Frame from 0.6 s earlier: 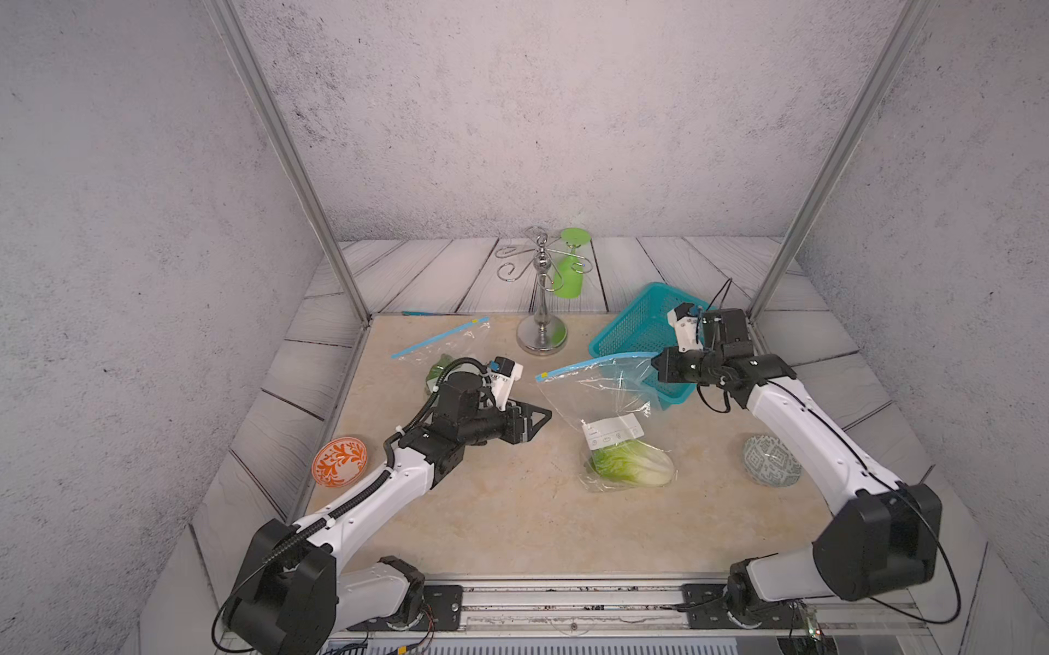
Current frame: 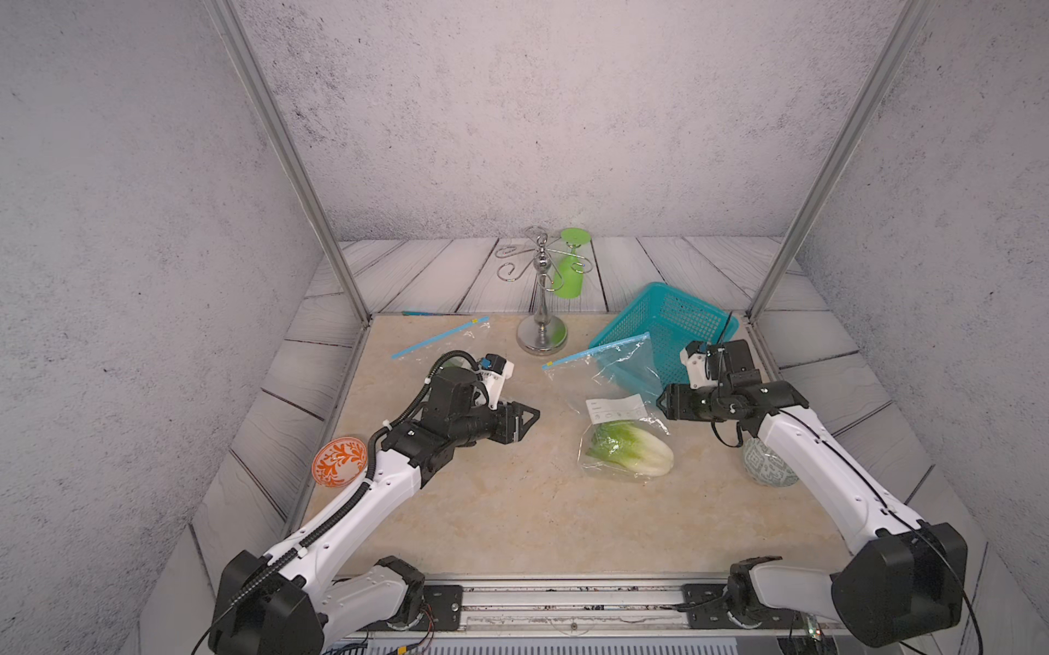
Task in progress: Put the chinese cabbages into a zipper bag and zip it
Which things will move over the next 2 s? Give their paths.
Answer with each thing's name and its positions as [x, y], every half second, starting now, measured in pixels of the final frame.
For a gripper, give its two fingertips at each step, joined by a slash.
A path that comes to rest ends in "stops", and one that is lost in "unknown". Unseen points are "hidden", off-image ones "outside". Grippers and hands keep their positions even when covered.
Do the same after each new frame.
zipper bag with one cabbage: [615, 408] [595, 409] [577, 404] stops
robot's left gripper: [519, 409]/[538, 413] [493, 409]/[515, 412] [454, 415]/[479, 417] [384, 423]/[409, 416] [382, 422]/[423, 412]
robot's right gripper: [658, 403]/[685, 405] [615, 444]/[638, 447] [643, 407]/[677, 404] [704, 413]/[743, 419] [688, 402]/[727, 405]

